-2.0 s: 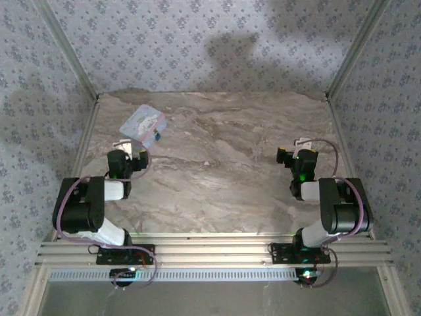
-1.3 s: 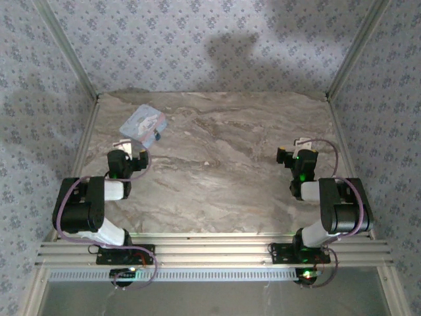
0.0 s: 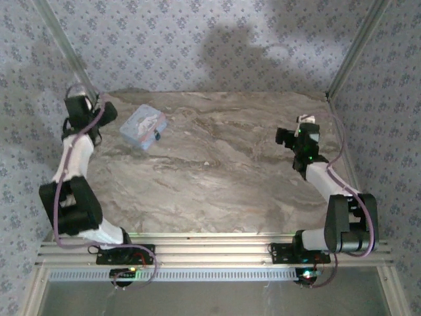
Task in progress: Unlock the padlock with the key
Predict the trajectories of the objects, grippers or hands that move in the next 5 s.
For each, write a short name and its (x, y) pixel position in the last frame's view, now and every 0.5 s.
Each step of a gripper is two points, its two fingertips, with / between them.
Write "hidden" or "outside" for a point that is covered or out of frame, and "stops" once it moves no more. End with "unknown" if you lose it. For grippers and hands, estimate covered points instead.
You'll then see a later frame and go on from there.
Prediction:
light blue tin box: (143, 126) (143, 126) (175, 134) (198, 145) (195, 145) (195, 144) stops
small blue padlock: (157, 136) (157, 136) (185, 147) (205, 160) (200, 161) (198, 159) (196, 158) stops
robot's left gripper: (89, 120)/(110, 109) (119, 116)/(130, 108) (166, 122)/(175, 119) (157, 129)/(170, 124) (177, 160)/(187, 154) (168, 141)/(178, 135) (163, 148)/(175, 143) (167, 154)/(179, 151) (167, 158)/(179, 155) (164, 157)/(176, 154) (166, 149)/(177, 145)
robot's right gripper: (282, 130)/(306, 134) (253, 138)/(274, 139) (242, 144)/(263, 146) (226, 139)/(246, 141) (207, 145)/(221, 146) (206, 143)/(221, 146) (253, 136)/(265, 140) (254, 139)/(262, 141) (256, 143)/(260, 144) (253, 147)/(253, 147) (224, 143)/(224, 143)

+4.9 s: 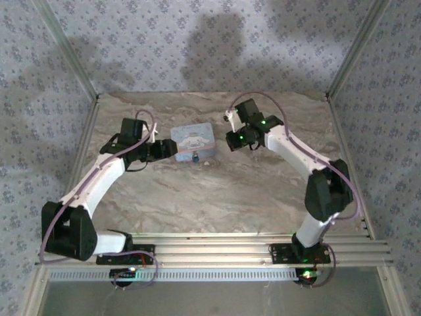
small silver key: hidden (205, 146) hidden hidden hidden hidden (188, 153) (194, 147) (197, 148) (197, 148) (196, 142)
robot's left gripper: (166, 153)/(177, 149) (171, 140)/(178, 136) (178, 143)/(185, 143) (181, 144)/(187, 141) (183, 147)/(189, 144) (189, 145)/(189, 145) (187, 144)/(187, 144) (191, 141)/(191, 141) (198, 145)/(198, 145) (195, 139)/(198, 146) (180, 145)/(186, 152)
robot's right gripper: (230, 142)/(230, 142) (207, 146)/(207, 146) (196, 149)/(196, 149) (189, 155)/(189, 155) (190, 155)/(190, 155) (191, 155)/(191, 155) (199, 159)/(207, 146) (211, 150)/(218, 141) (192, 156)/(196, 148) (191, 150)/(191, 150) (197, 134)/(197, 134)

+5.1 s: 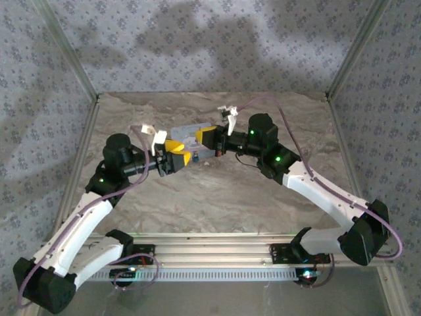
small silver key: (195, 140) (195, 140) (195, 140) (195, 139) (194, 143) hidden (211, 139) (210, 138) (209, 137) (186, 137) (194, 144)
robot's left gripper: (184, 146)/(190, 154) (191, 141)/(197, 148) (194, 140)/(197, 144) (197, 139)/(197, 140) (194, 141)/(194, 142) (202, 139)/(202, 139) (208, 136)/(208, 137) (209, 134)/(209, 135) (208, 136)/(208, 136) (176, 120)/(185, 131) (188, 137)/(192, 138)
robot's right gripper: (197, 134)/(197, 134) (196, 133)/(196, 133) (196, 133)/(196, 133) (196, 131)/(196, 131) (197, 133)/(204, 130) (233, 118)/(241, 118) (215, 133)/(220, 136) (208, 137)/(213, 141) (208, 140)/(208, 140) (212, 141)/(212, 141) (205, 139)/(205, 139)

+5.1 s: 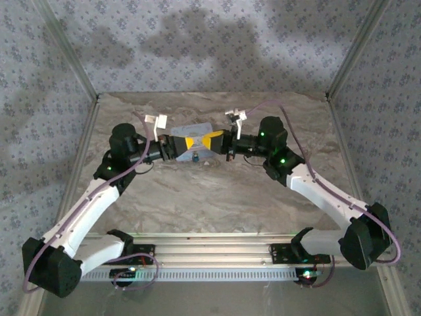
small silver key: (195, 145) (195, 146) (195, 147) (196, 147) (196, 148) (198, 151) (200, 155) (201, 160) (200, 162) (199, 161) (196, 157)
robot's left gripper: (189, 140)/(193, 141) (191, 136)/(193, 136) (193, 141)/(194, 142) (194, 142)/(194, 143) (194, 144)/(194, 144) (195, 145)/(195, 145) (197, 151)/(197, 151) (197, 158)/(197, 158) (199, 159)/(199, 159) (197, 153)/(197, 153) (188, 143)/(191, 145)
robot's right gripper: (203, 140)/(203, 140) (193, 152)/(193, 152) (195, 147)/(195, 147) (194, 148)/(194, 148) (195, 148)/(196, 147) (207, 143)/(211, 138) (211, 156)/(215, 148) (204, 161)/(208, 153) (202, 167)/(205, 160) (201, 162)/(201, 162) (199, 156)/(199, 156)

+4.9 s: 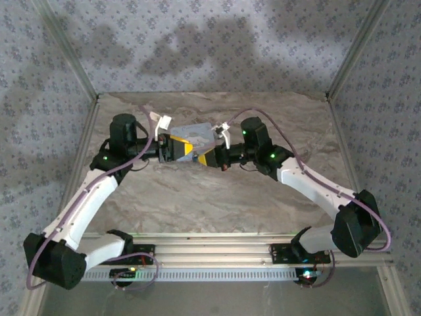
robot's left gripper: (189, 144)/(192, 147) (191, 139)/(193, 140) (199, 145)/(199, 145) (201, 146)/(201, 146) (203, 154)/(203, 155) (202, 154)/(202, 155) (194, 144)/(196, 146) (195, 147)/(196, 148) (198, 149)/(198, 150) (198, 152)/(198, 152) (199, 157)/(199, 157)
robot's right gripper: (200, 159)/(200, 159) (198, 150)/(198, 150) (198, 151)/(198, 151) (205, 162)/(209, 155) (201, 164)/(203, 160) (199, 161)/(199, 161) (199, 157)/(199, 157) (199, 153)/(199, 153) (199, 153)/(199, 153) (209, 150)/(213, 146) (202, 152)/(206, 148)

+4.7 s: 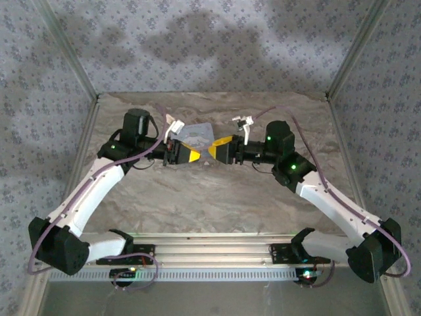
small silver key: (202, 157) (201, 158) (202, 159) (202, 157) (199, 146) (196, 148) (193, 150) (192, 150) (191, 150) (196, 148) hidden
robot's left gripper: (198, 156)/(199, 156) (199, 158)/(199, 158) (199, 159)/(199, 159) (182, 159)/(192, 166) (185, 153)/(194, 158) (189, 153)/(193, 156) (190, 151)/(192, 154) (192, 152)/(193, 154) (193, 154)/(193, 154) (188, 160)/(188, 161) (174, 172)/(175, 172)
robot's right gripper: (209, 149)/(213, 145) (201, 151)/(203, 149) (200, 154)/(200, 154) (206, 151)/(206, 151) (199, 140)/(199, 140) (199, 144)/(199, 144) (195, 146)/(195, 146) (194, 146)/(194, 146) (192, 147)/(192, 147) (195, 143)/(199, 139) (191, 162)/(203, 160)

